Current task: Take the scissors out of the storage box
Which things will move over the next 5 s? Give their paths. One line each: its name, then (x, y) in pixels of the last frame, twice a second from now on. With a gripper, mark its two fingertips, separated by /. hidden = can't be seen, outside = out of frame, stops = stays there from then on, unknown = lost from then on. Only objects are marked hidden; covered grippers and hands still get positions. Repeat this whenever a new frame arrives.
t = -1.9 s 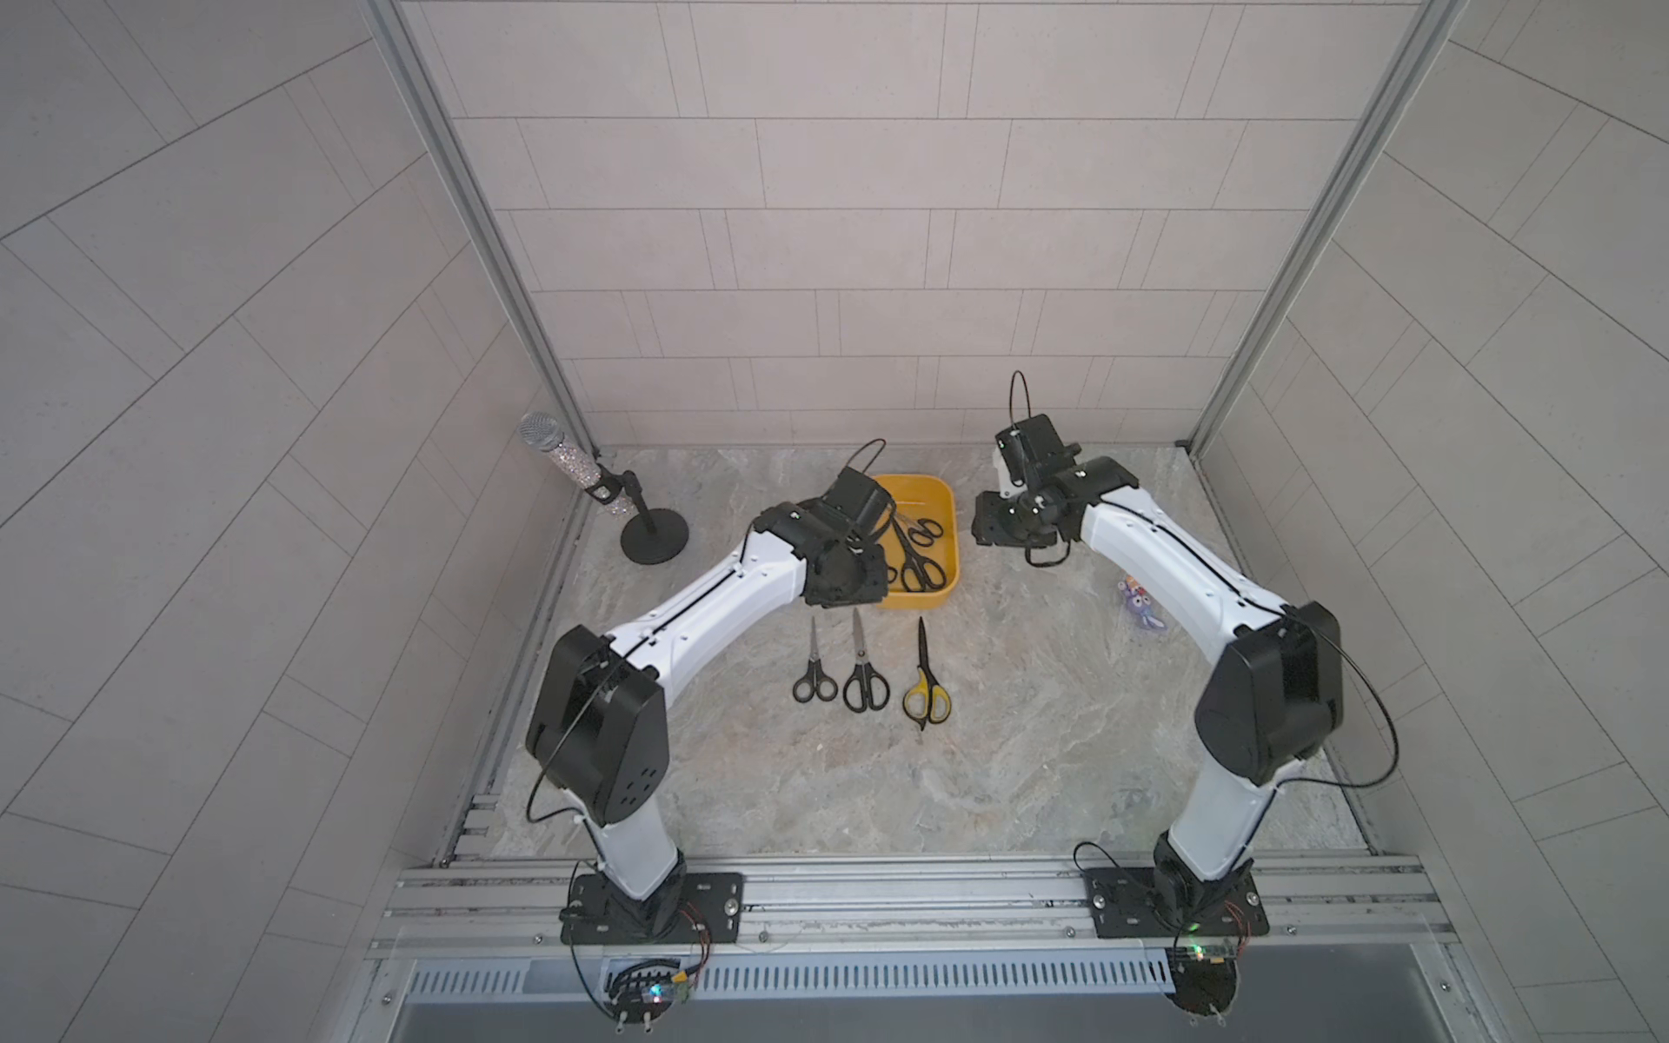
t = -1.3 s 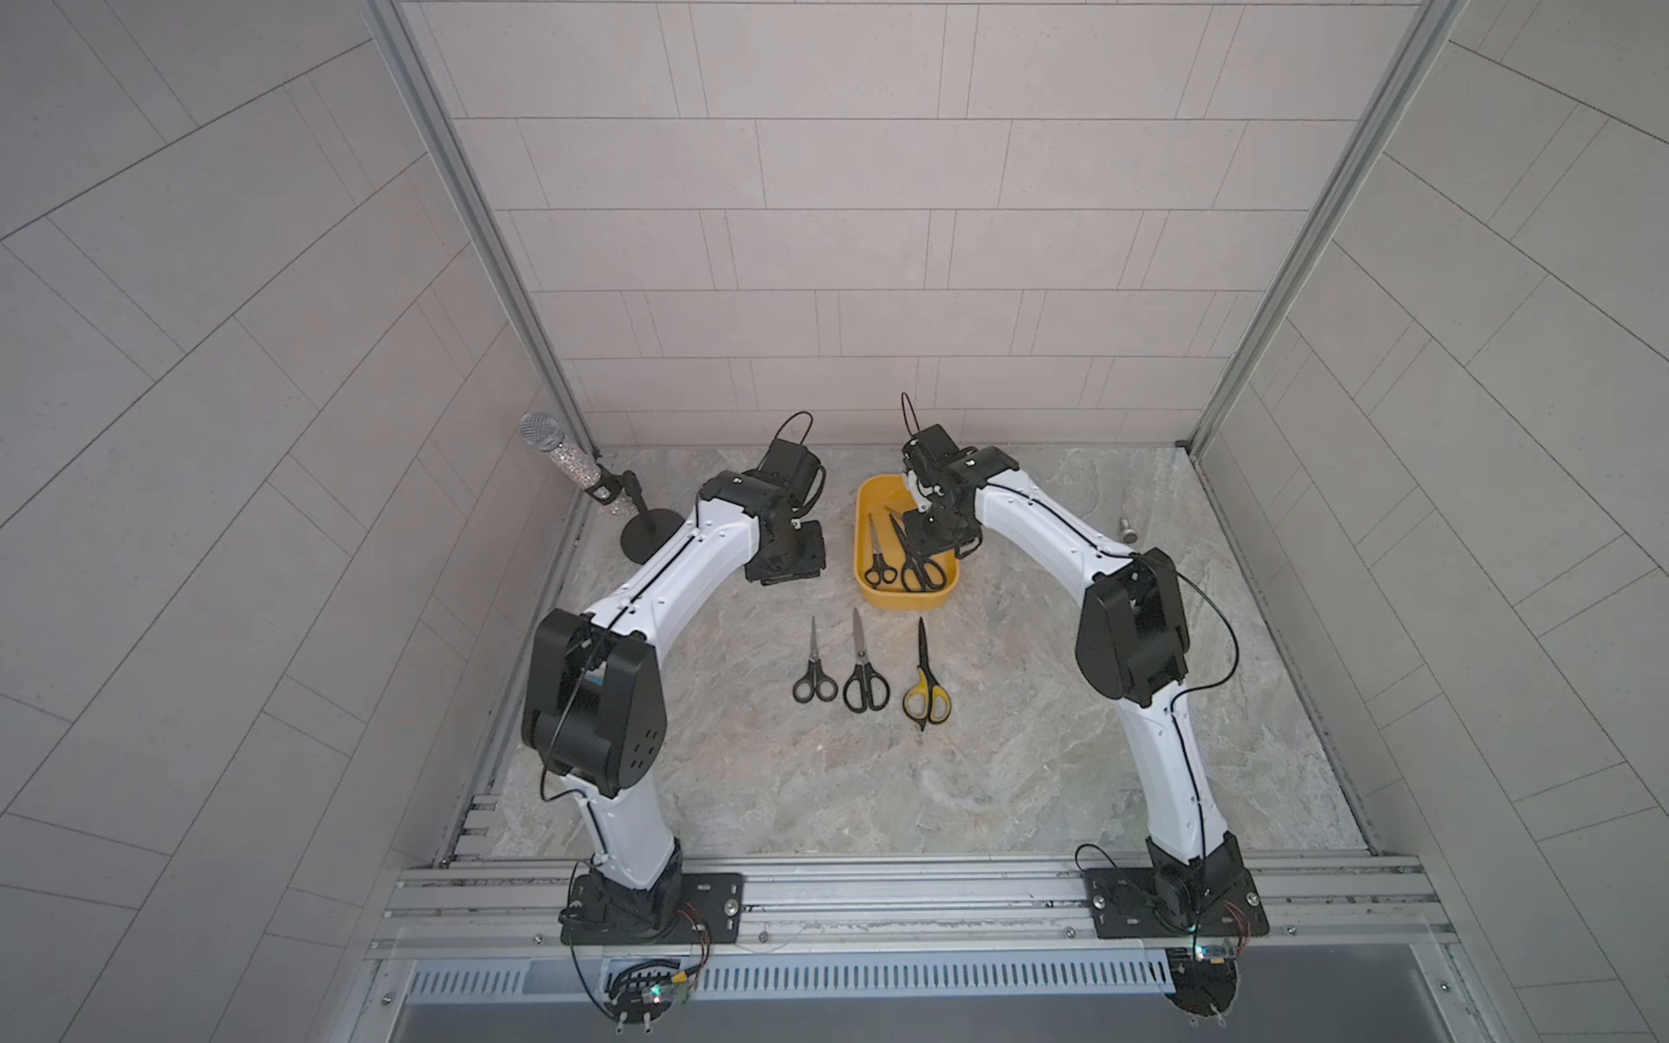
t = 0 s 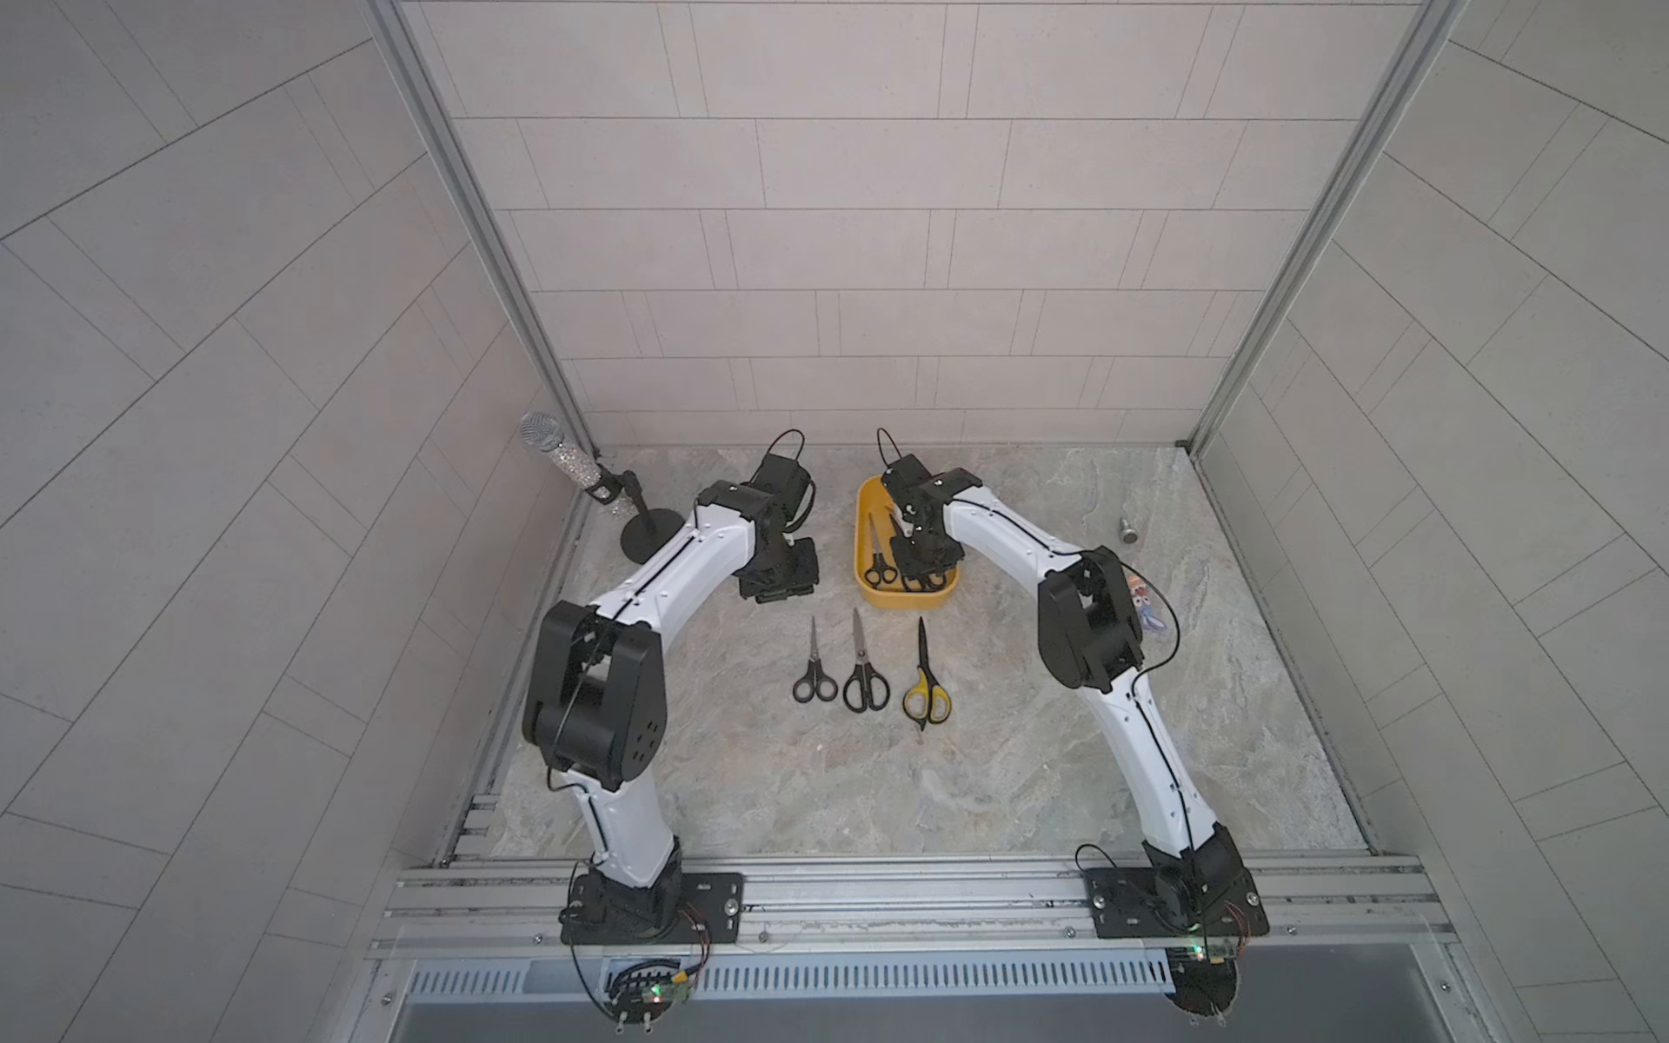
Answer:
large all-black scissors: (913, 555) (913, 554) (914, 543) (924, 529) (960, 548) (992, 584) (996, 617) (991, 641) (984, 652) (978, 663) (975, 668)
right gripper: (910, 566)/(934, 561) (910, 562)/(922, 560) (912, 551)/(923, 549) (924, 539)/(934, 536) (960, 559)/(970, 556) (992, 595)/(1003, 592) (996, 628)/(1006, 625) (991, 651)/(1001, 649) (983, 662)/(994, 660) (976, 673)/(986, 671) (968, 678)/(991, 675)

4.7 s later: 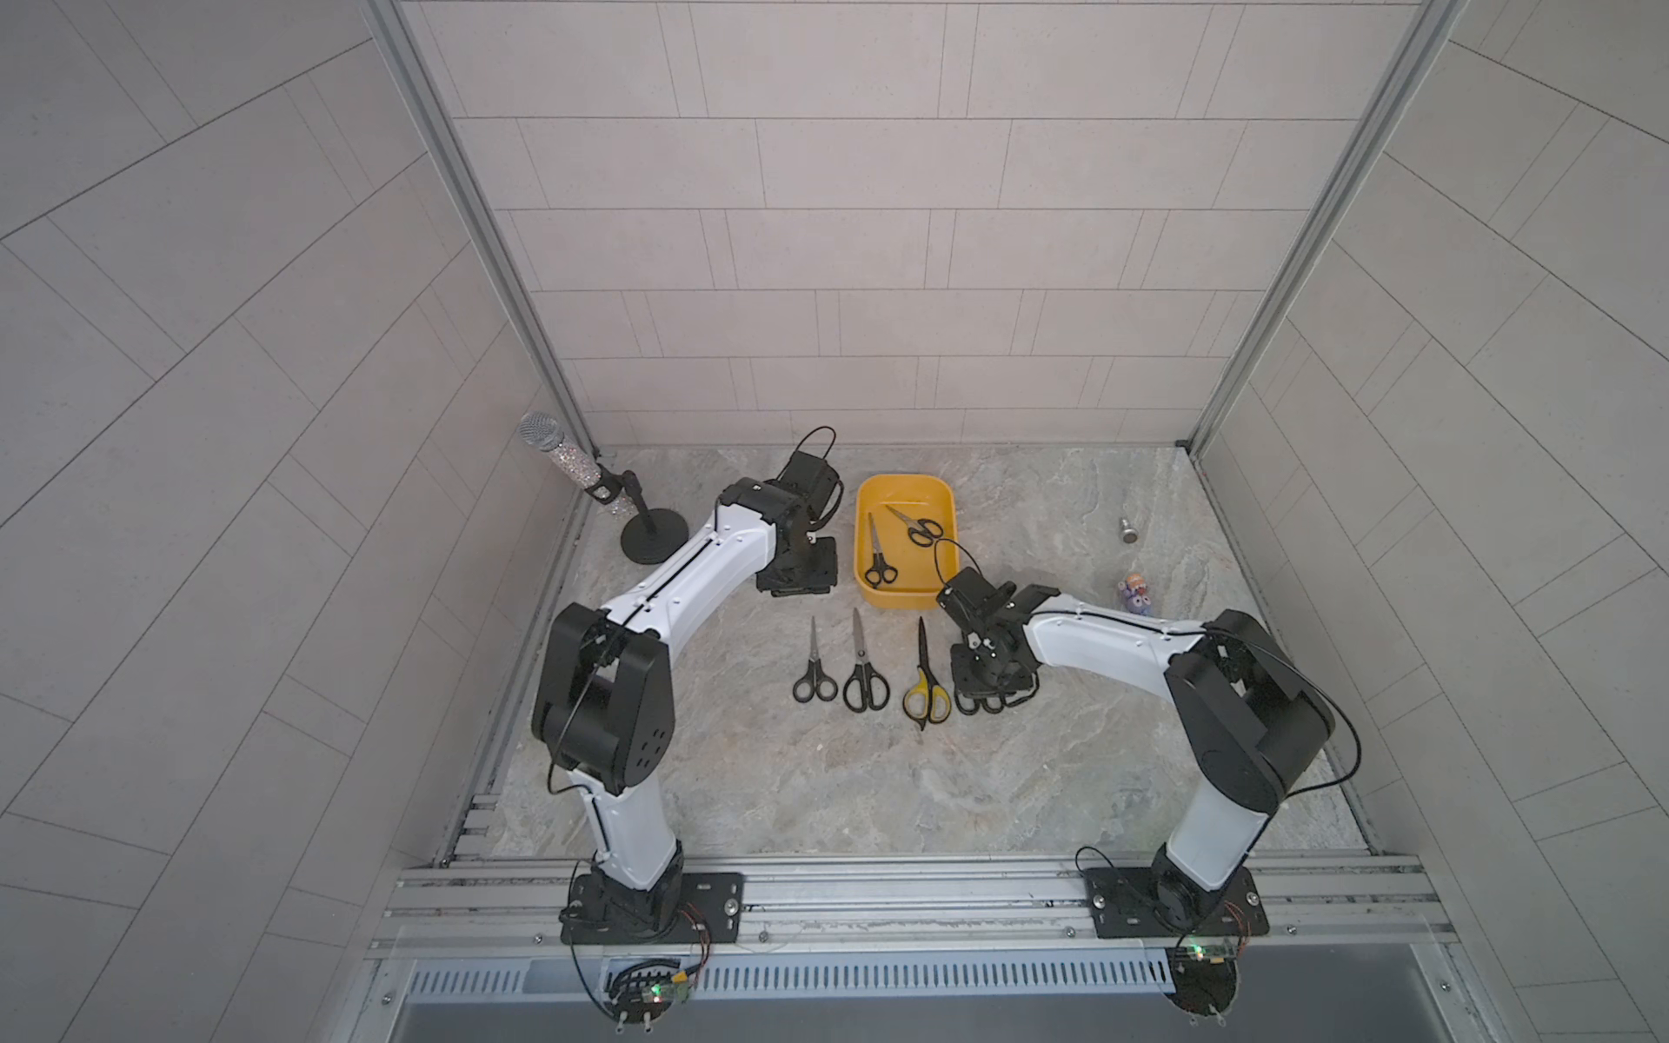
small black-handled scissors with finger rest: (879, 553) (879, 553) (879, 553) (879, 553) (878, 553) (874, 553) (874, 553) (874, 553) (874, 553) (897, 537) (924, 552)
left gripper: (780, 584)/(814, 581) (789, 575)/(823, 572) (828, 561)/(860, 559) (880, 562)/(909, 562) (872, 567)/(900, 568) (867, 560)/(886, 563) (871, 558)/(884, 561) (871, 558)/(879, 561) (874, 558)/(881, 561) (897, 545)/(905, 545) (922, 557)/(929, 557)
right gripper: (973, 678)/(983, 675) (968, 668)/(994, 665) (978, 641)/(1009, 639) (1001, 619)/(1032, 619) (999, 623)/(1030, 623) (1000, 620)/(1031, 620) (994, 615)/(1025, 615) (999, 613)/(1030, 613) (1001, 608)/(1033, 608) (1033, 587)/(1061, 592) (1040, 589)/(1066, 597)

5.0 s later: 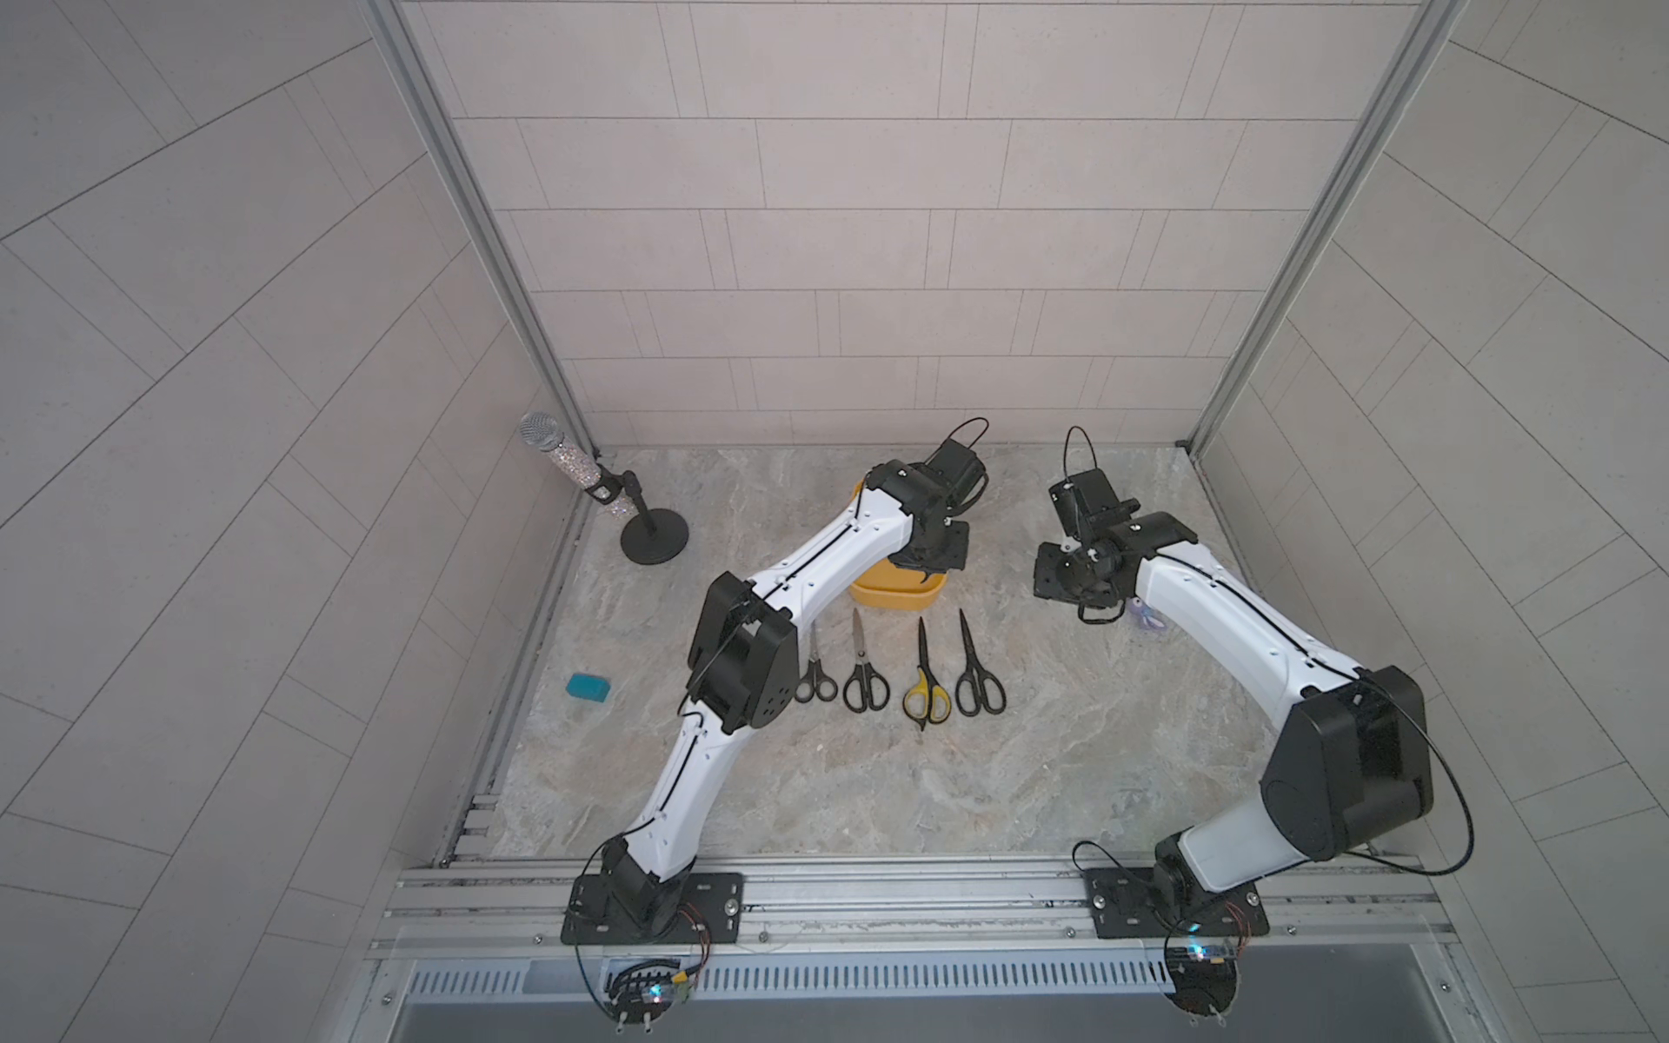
small black-handled scissors with finger rest: (926, 553) (928, 556) (932, 551) (934, 548) (959, 568) (1012, 611) (1032, 661) stops
left gripper: (923, 558)/(931, 558) (924, 561)/(932, 561) (927, 556)/(935, 556) (927, 553)/(937, 553) (895, 552)/(914, 550) (834, 551)/(862, 544) (800, 552)/(831, 544) (794, 549)/(825, 541) stops
right gripper: (1040, 589)/(1067, 597) (984, 560)/(994, 574) (960, 543)/(965, 557) (951, 546)/(956, 555) (971, 568)/(974, 574) (1019, 613)/(1022, 619) (1037, 664)/(1039, 669) (1030, 677)/(1033, 682) (1027, 674)/(1031, 679) (1029, 675)/(1036, 680) (1033, 667)/(1047, 672)

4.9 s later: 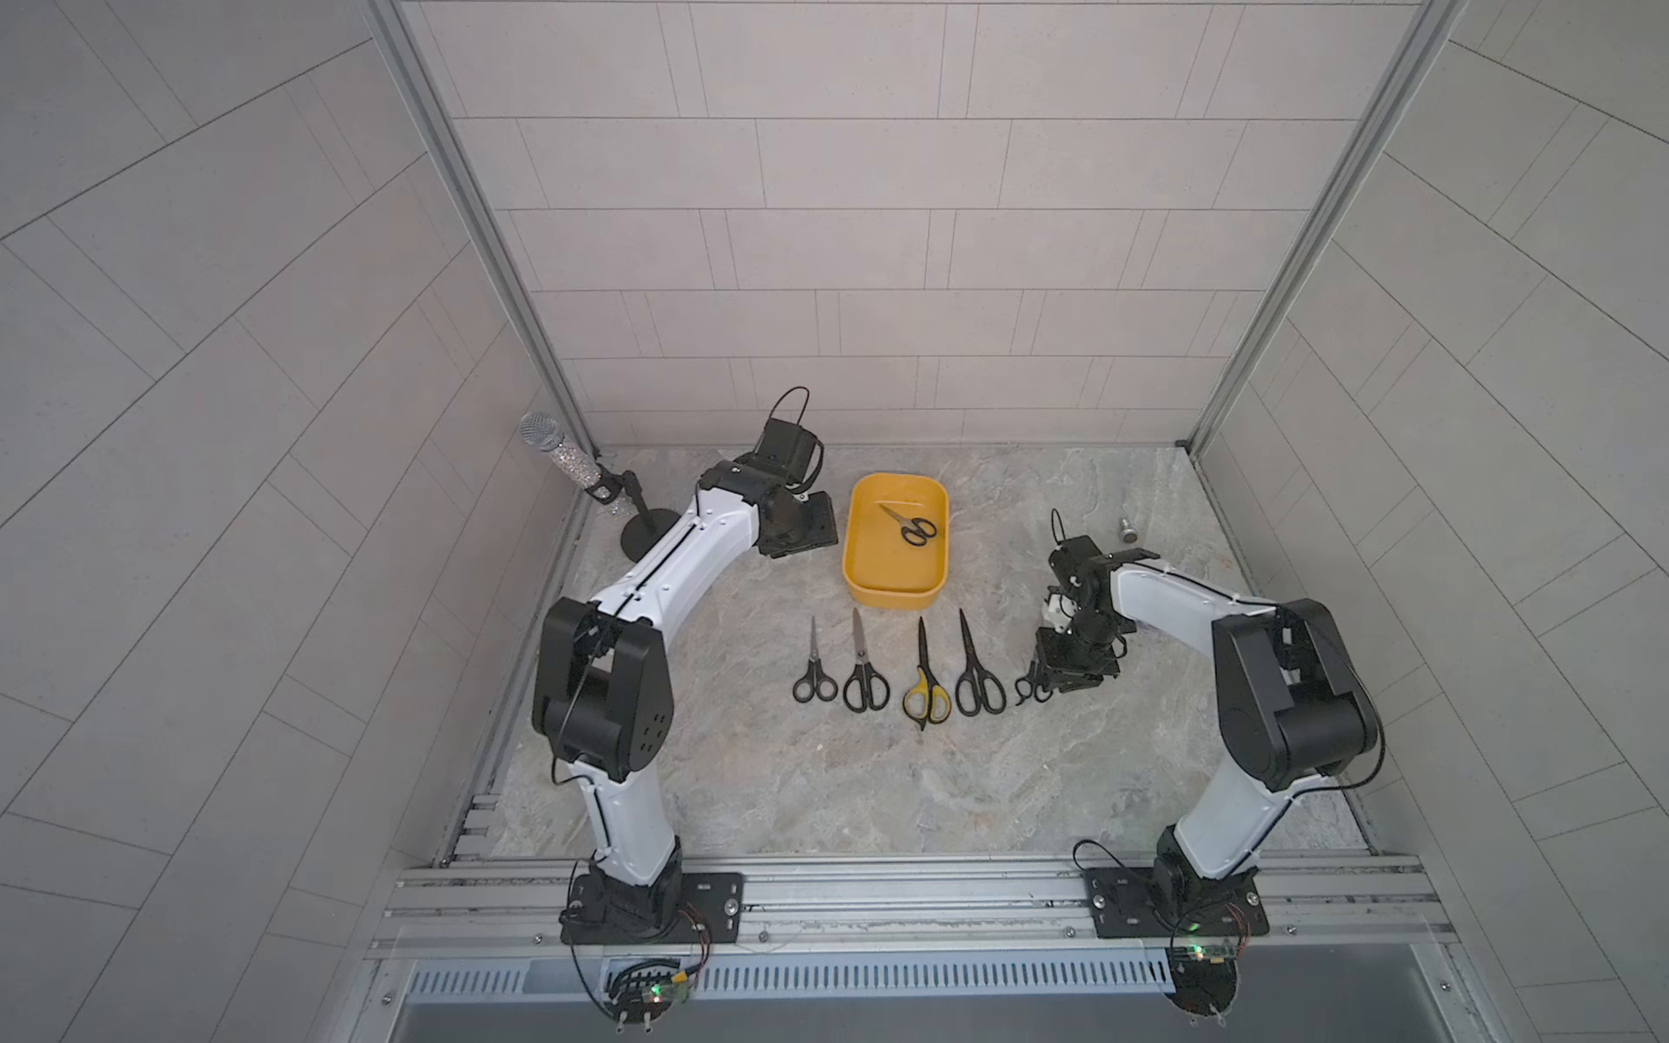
left gripper: (785, 545)/(816, 537) (785, 545)/(816, 537) (782, 548)/(814, 540) (778, 550)/(810, 542) (777, 550)/(808, 542) (777, 550)/(808, 542) (801, 535)/(832, 529) (881, 539)/(910, 534) (889, 537)/(915, 532) (899, 552)/(925, 544) (896, 549)/(920, 542)
right gripper: (1033, 673)/(1046, 678) (1035, 628)/(1056, 634) (1030, 644)/(1056, 649) (1030, 656)/(1052, 660) (1032, 660)/(1049, 660) (1023, 662)/(1039, 662) (1020, 649)/(1040, 649) (1027, 605)/(1050, 608) (1025, 610)/(1048, 615) stops

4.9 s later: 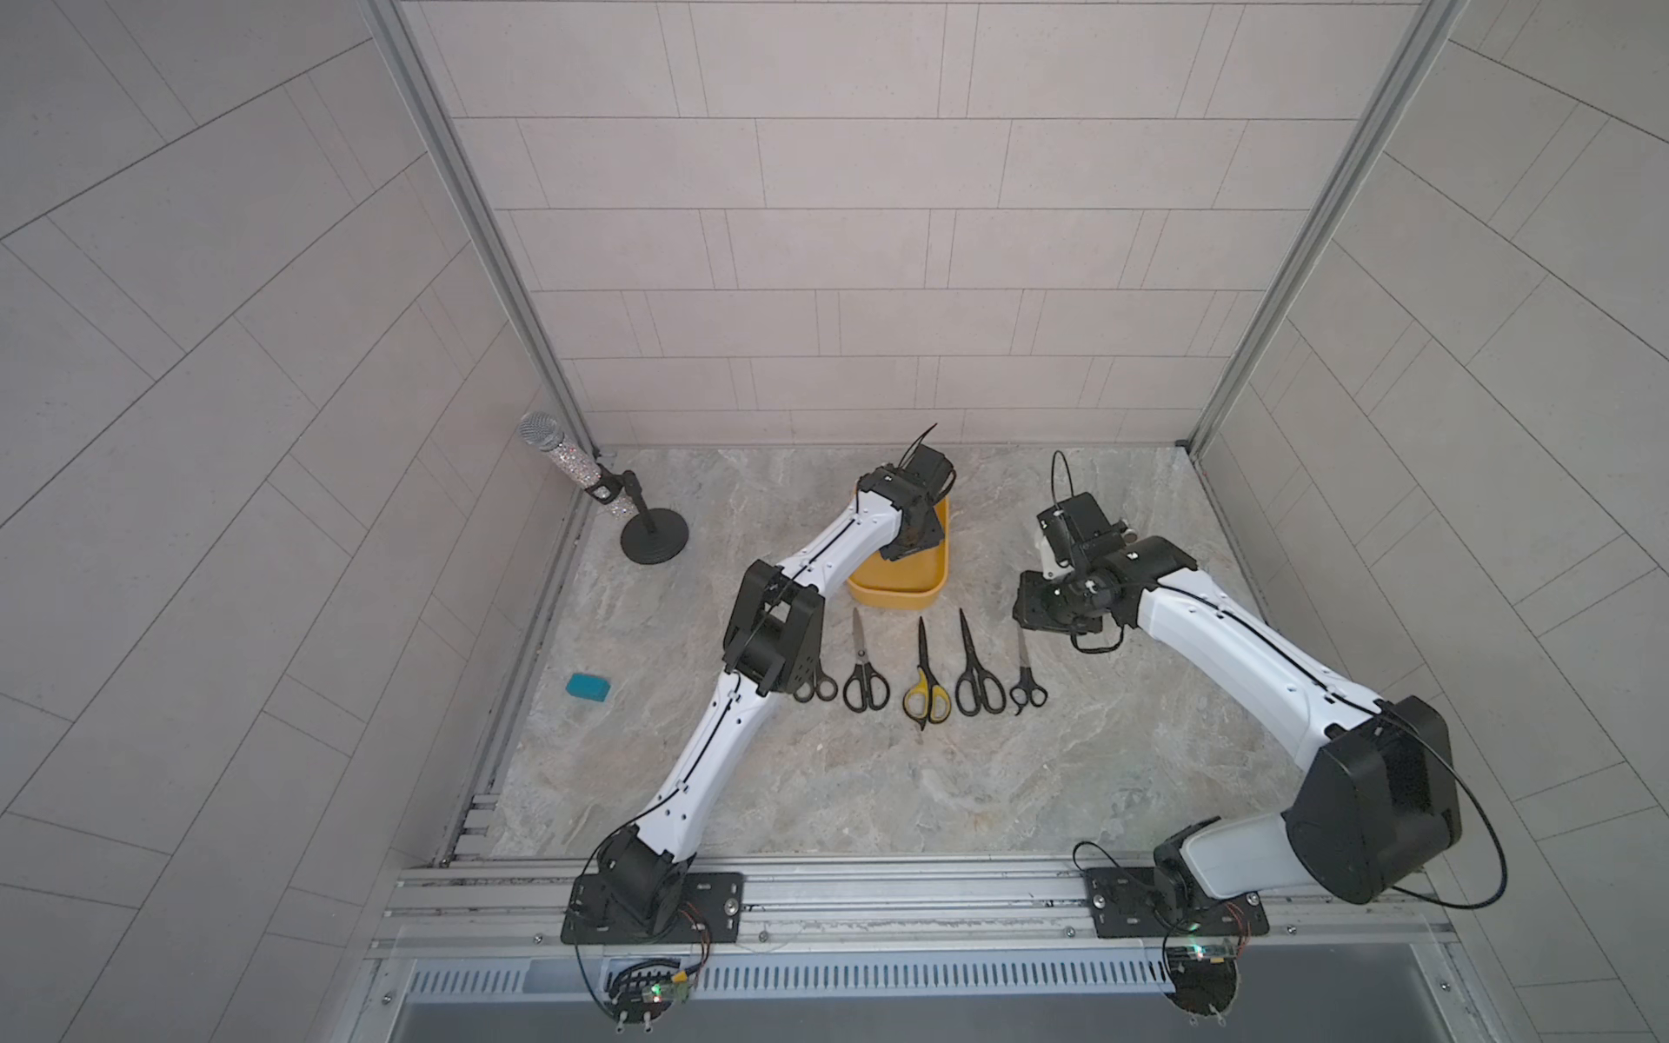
small black-handled scissors: hidden hidden (905, 540) (900, 547) (900, 545) (910, 526) (929, 524) stops
left gripper: (897, 550)/(921, 542) (892, 545)/(915, 537) (887, 555)/(905, 548) (887, 555)/(897, 552) (887, 551)/(897, 548) (893, 533)/(903, 531) (909, 533)/(919, 531) (911, 532)/(921, 530) (910, 530)/(921, 527) (896, 529)/(918, 525) (859, 511)/(887, 506)
right gripper: (1020, 618)/(1040, 626) (1025, 613)/(1043, 623) (1027, 608)/(1043, 621) (1019, 602)/(1034, 615) (1011, 583)/(1026, 596) (988, 550)/(1002, 563) (958, 517)/(969, 530) (944, 515)/(954, 528) (935, 514)/(944, 525) stops

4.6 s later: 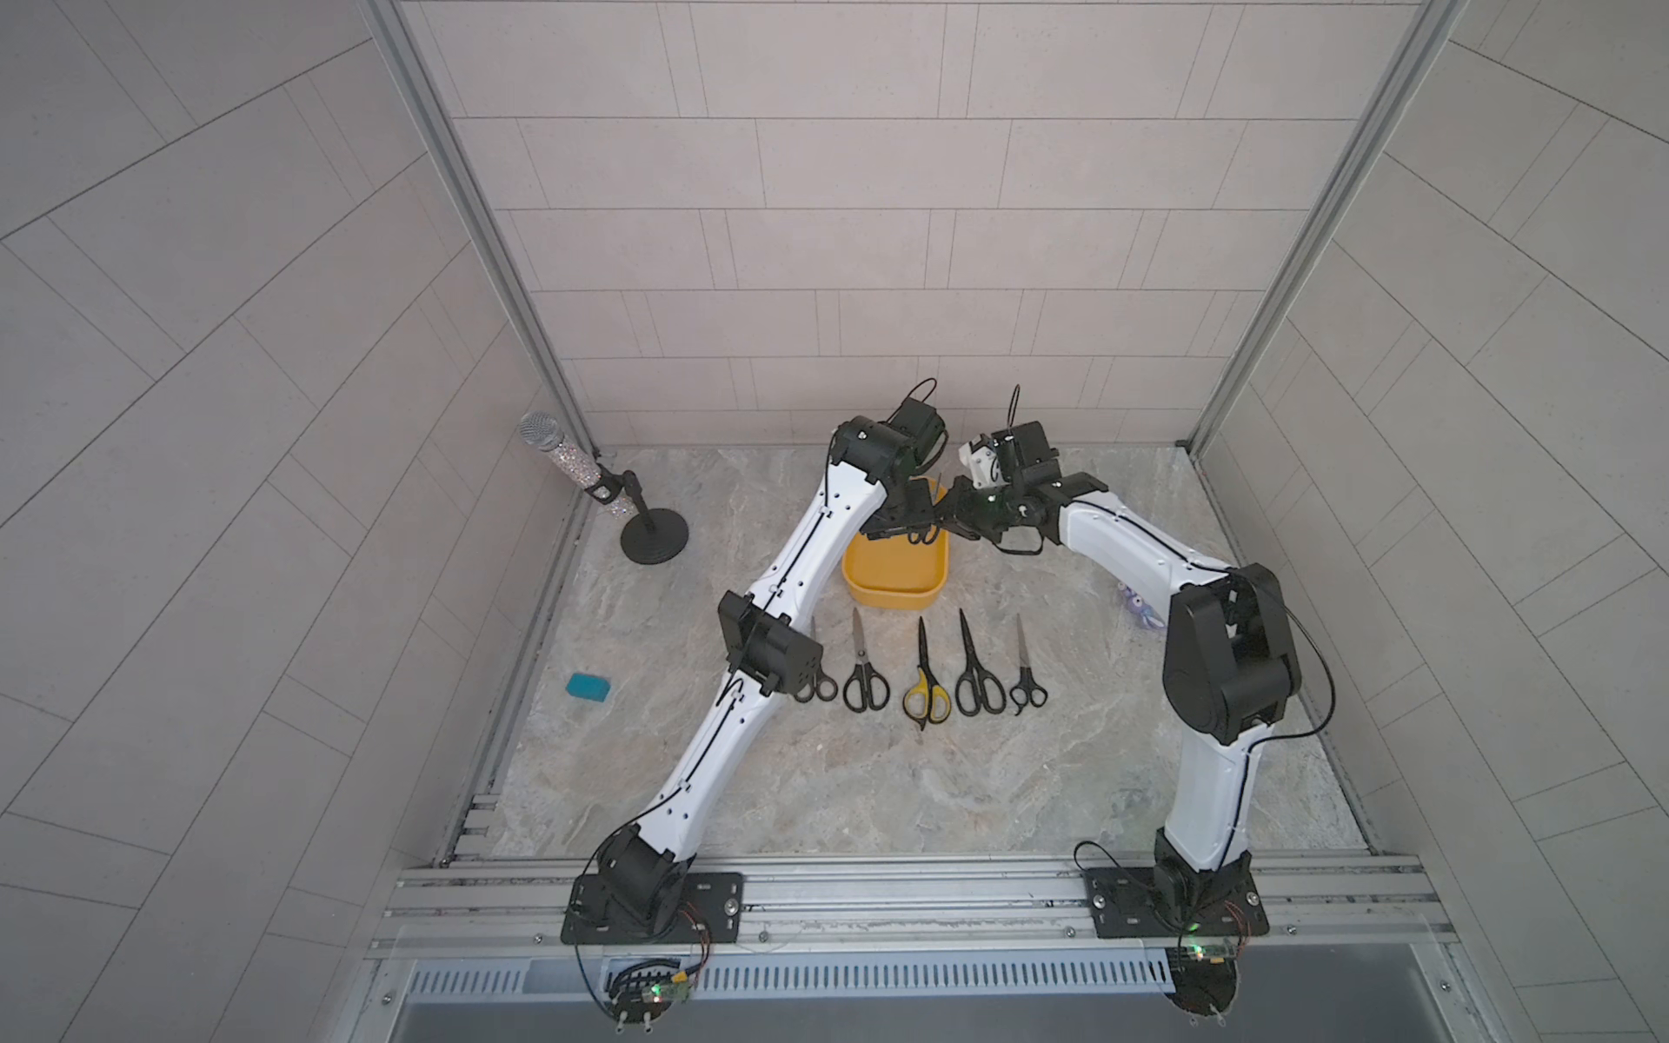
small black-handled scissors: (926, 516) (942, 518) (952, 522) (954, 529) (947, 536) (936, 533) (1005, 569) (1036, 612) (1054, 654) (1061, 670) (1069, 670)
left gripper: (892, 529)/(918, 524) (851, 507)/(879, 501) (819, 476)/(847, 473) (798, 434)/(827, 435) (794, 415)/(823, 418) (787, 421)/(816, 426) (768, 468)/(797, 474) (761, 505)/(791, 510) (758, 537)/(789, 540) stops
right gripper: (931, 511)/(934, 516) (946, 513)/(948, 518) (955, 518)/(957, 523) (955, 528)/(957, 533) (947, 534)/(949, 539) (936, 530)/(938, 536) (1002, 563)/(1007, 568) (1034, 604)/(1040, 608) (1052, 646)/(1059, 649) (1059, 662)/(1067, 665) (1064, 664)/(1072, 667)

